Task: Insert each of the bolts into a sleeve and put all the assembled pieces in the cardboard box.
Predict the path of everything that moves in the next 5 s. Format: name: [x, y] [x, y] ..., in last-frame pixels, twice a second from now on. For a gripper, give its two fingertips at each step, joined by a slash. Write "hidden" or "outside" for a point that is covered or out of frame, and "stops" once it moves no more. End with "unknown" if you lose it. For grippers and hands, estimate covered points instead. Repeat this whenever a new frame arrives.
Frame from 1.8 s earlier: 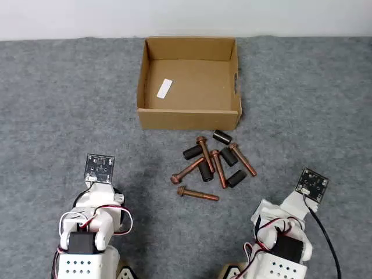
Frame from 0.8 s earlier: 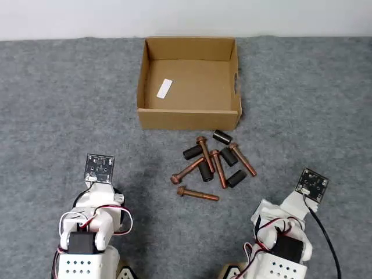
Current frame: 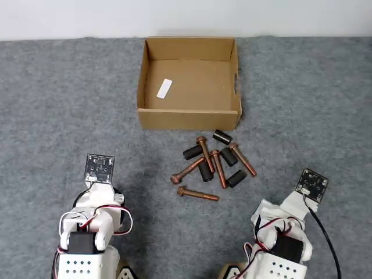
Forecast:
left gripper: [106, 189]/[112, 189] [106, 189]/[112, 189] [106, 189]/[112, 189] [106, 189]/[112, 189] [106, 189]/[112, 189] [106, 189]/[112, 189] [106, 189]/[112, 189] [106, 189]/[112, 189] [106, 189]/[112, 189] [106, 189]/[112, 189] [101, 181]/[107, 181]
right gripper: [276, 212]/[281, 214] [273, 193]/[278, 193] [269, 175]/[275, 174] [257, 166]/[266, 164] [227, 171]/[242, 161] [221, 163]/[238, 151] [222, 160]/[236, 151] [223, 159]/[235, 150] [231, 139]/[244, 131] [253, 133]/[266, 128] [270, 147]/[284, 144]

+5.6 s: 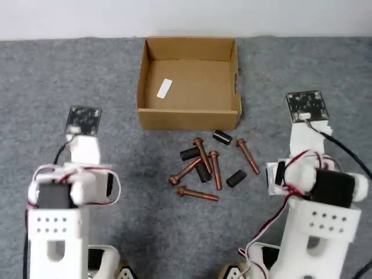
copper bolt: [216, 170] [216, 170] [216, 170] [216, 170] [216, 170] [215, 170] [215, 170] [207, 172] [198, 175] [181, 177] [173, 163]
black sleeve: hidden hidden hidden hidden hidden hidden hidden hidden [288, 189] [257, 179] [211, 175]
black sleeve: [203, 172] [203, 172] [203, 172] [203, 172] [203, 173] [204, 174] [204, 175] hidden hidden [196, 176] hidden
left gripper: [94, 170]/[100, 170] [146, 163]/[154, 164] [187, 156]/[202, 157] [200, 156]/[221, 157] [206, 161]/[224, 161] [208, 162]/[221, 162] [210, 162]/[219, 162] [204, 163]/[212, 163] [196, 163]/[204, 164] [176, 166]/[185, 167] [164, 155]/[174, 156]
right gripper: [288, 169]/[302, 167] [294, 175]/[308, 176] [298, 179]/[312, 181] [299, 180]/[313, 181] [299, 180]/[313, 181] [299, 180]/[313, 181] [299, 180]/[313, 181] [292, 184]/[306, 186] [284, 189]/[298, 191] [248, 181]/[264, 183] [203, 179]/[219, 175]

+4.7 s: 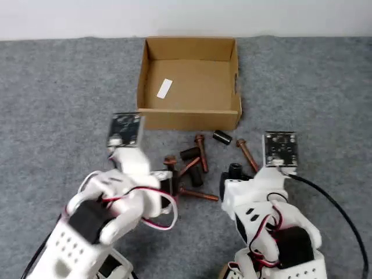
copper bolt: [172, 177] [173, 153] [169, 141] [168, 142] [168, 143] [172, 146] [162, 147] [135, 141] hidden hidden hidden
copper bolt: [197, 194] [197, 194] hidden hidden hidden [197, 194] hidden [198, 205] stops
black sleeve: [235, 173] [195, 177] [180, 173] [182, 170] [184, 168] [183, 166] [180, 166] [195, 165] [227, 162] [259, 159] [259, 159]
left gripper: [166, 167]/[175, 169] [163, 147]/[173, 147] [159, 137]/[170, 138] [159, 137]/[169, 138] [158, 137]/[169, 138] [161, 137]/[168, 138] [159, 135]/[164, 136] [150, 133]/[156, 134] [146, 135]/[156, 136] [142, 136]/[156, 138] [153, 138]/[168, 140]
right gripper: [226, 174]/[243, 176] [188, 181]/[202, 174] [173, 179]/[187, 171] [175, 177]/[189, 168] [177, 175]/[191, 166] [176, 173]/[190, 164] [174, 171]/[188, 163] [188, 170]/[203, 163] [219, 165]/[235, 163] [249, 160]/[267, 163] [249, 160]/[267, 163]

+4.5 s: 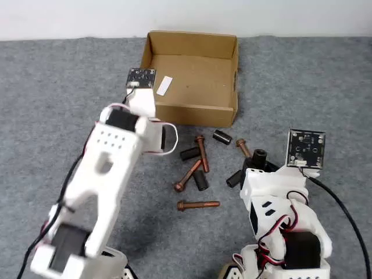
copper bolt: [202, 153] [202, 153] [202, 153] [202, 153] [202, 153] [202, 153] [202, 153] [209, 147] [214, 114] [189, 104] [149, 138]
black sleeve: [259, 159] [259, 159] [259, 159] [259, 159] [259, 159] [259, 159] [259, 159] [260, 158] [262, 161] [256, 168] [229, 177]
left gripper: [142, 136]/[156, 138] [153, 138]/[168, 140] [163, 139]/[180, 142] [175, 139]/[194, 142] [191, 136]/[210, 138] [194, 143]/[212, 144] [195, 146]/[210, 147] [205, 138]/[215, 139] [210, 105]/[221, 107] [184, 99]/[196, 102] [143, 136]/[156, 140]
right gripper: [249, 160]/[267, 163] [249, 160]/[267, 163] [249, 160]/[267, 163] [249, 160]/[267, 163] [249, 160]/[267, 163] [249, 160]/[267, 163] [249, 160]/[267, 163] [250, 159]/[267, 162] [252, 162]/[270, 165] [246, 171]/[265, 171] [219, 181]/[237, 176]

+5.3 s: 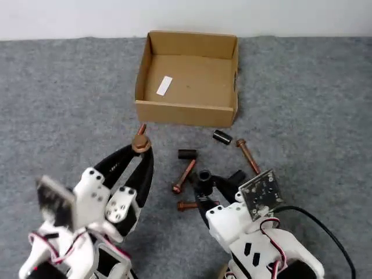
copper bolt: [141, 146] [149, 153] [157, 160] [165, 169] [171, 182] [184, 180] [204, 152] [217, 100] [208, 98] [199, 96] [202, 103]
black sleeve: [205, 182] [195, 185] [185, 187] [177, 190] [177, 192] [184, 187] [203, 160] [219, 106] hidden hidden [202, 105]
left gripper: [134, 148]/[149, 150] [141, 152]/[155, 155] [148, 157]/[162, 160] [154, 164]/[169, 167] [162, 178]/[176, 185] [154, 171]/[177, 186] [120, 159]/[135, 164] [110, 171]/[115, 172] [114, 171]/[119, 172] [117, 171]/[123, 172] [113, 170]/[119, 171]
right gripper: [196, 186]/[213, 179] [187, 190]/[202, 180] [177, 193]/[191, 181] [170, 196]/[183, 182] [172, 199]/[184, 184] [179, 193]/[194, 175] [196, 162]/[213, 153] [209, 105]/[225, 105] [202, 105]/[217, 103] [195, 105]/[208, 101] [196, 93]/[213, 90]

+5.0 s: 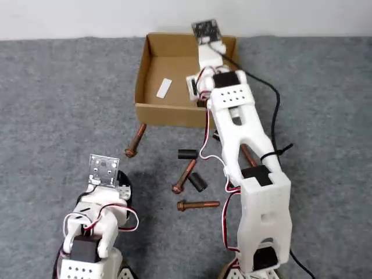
black sleeve: [222, 137] [222, 137] hidden hidden hidden [220, 129] hidden hidden hidden hidden hidden
left gripper: [113, 170]/[119, 171] [113, 171]/[119, 172] [113, 171]/[119, 172] [113, 171]/[119, 172] [113, 171]/[119, 172] [113, 171]/[119, 172] [110, 167]/[115, 167] [122, 172]/[128, 173] [161, 187]/[165, 192] [186, 191]/[188, 203] [188, 196]/[192, 211]
right gripper: [196, 93]/[213, 90] [206, 116]/[223, 106] [215, 139]/[229, 125] [218, 142]/[227, 130] [219, 139]/[227, 128] [219, 134]/[228, 123] [250, 149]/[262, 146] [284, 171]/[298, 175] [302, 188]/[315, 194] [307, 190]/[319, 198] [308, 191]/[320, 199]

